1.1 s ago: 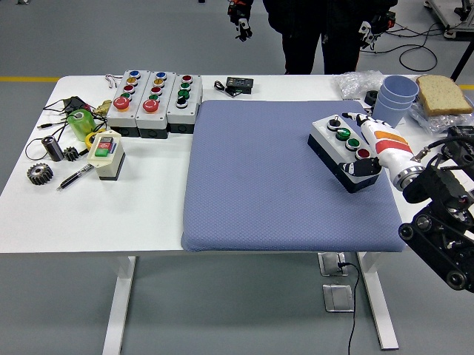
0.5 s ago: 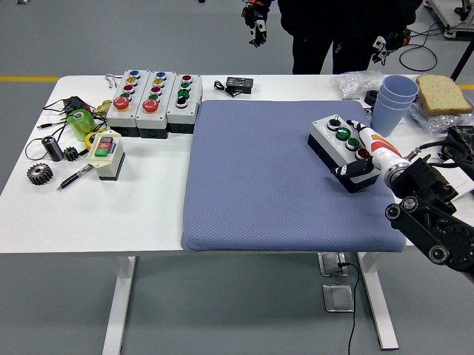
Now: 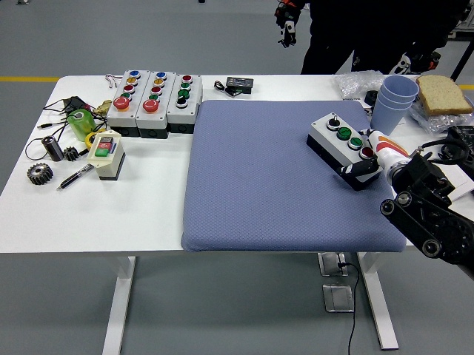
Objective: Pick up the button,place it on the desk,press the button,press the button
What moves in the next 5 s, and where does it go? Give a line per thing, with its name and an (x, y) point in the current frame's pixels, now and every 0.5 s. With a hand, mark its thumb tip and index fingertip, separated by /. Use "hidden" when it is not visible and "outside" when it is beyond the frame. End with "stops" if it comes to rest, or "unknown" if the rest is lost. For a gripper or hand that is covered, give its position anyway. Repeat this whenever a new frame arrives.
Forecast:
grey push-button control box: (344, 152) (344, 146) (317, 150) (285, 170) (281, 182) (283, 184) stops
right hand: (341, 171)/(359, 132) (346, 167)/(362, 127) (325, 173)/(331, 129) (298, 193)/(291, 146) (297, 203)/(282, 158) (290, 200)/(275, 146) (295, 176)/(289, 124) (302, 170)/(304, 132) (300, 187)/(306, 158) (300, 195)/(308, 166) (297, 200)/(307, 172)

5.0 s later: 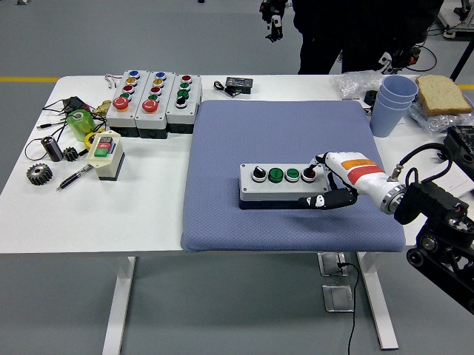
right hand: (298, 200)/(308, 172) (282, 192)/(290, 164) (282, 201)/(292, 173) (283, 201)/(293, 173) (285, 195)/(294, 169) (288, 186)/(297, 161) (351, 115)/(362, 100) (421, 106)/(423, 101) (449, 120)/(438, 126) (453, 123)/(439, 129) (453, 124)/(440, 130)

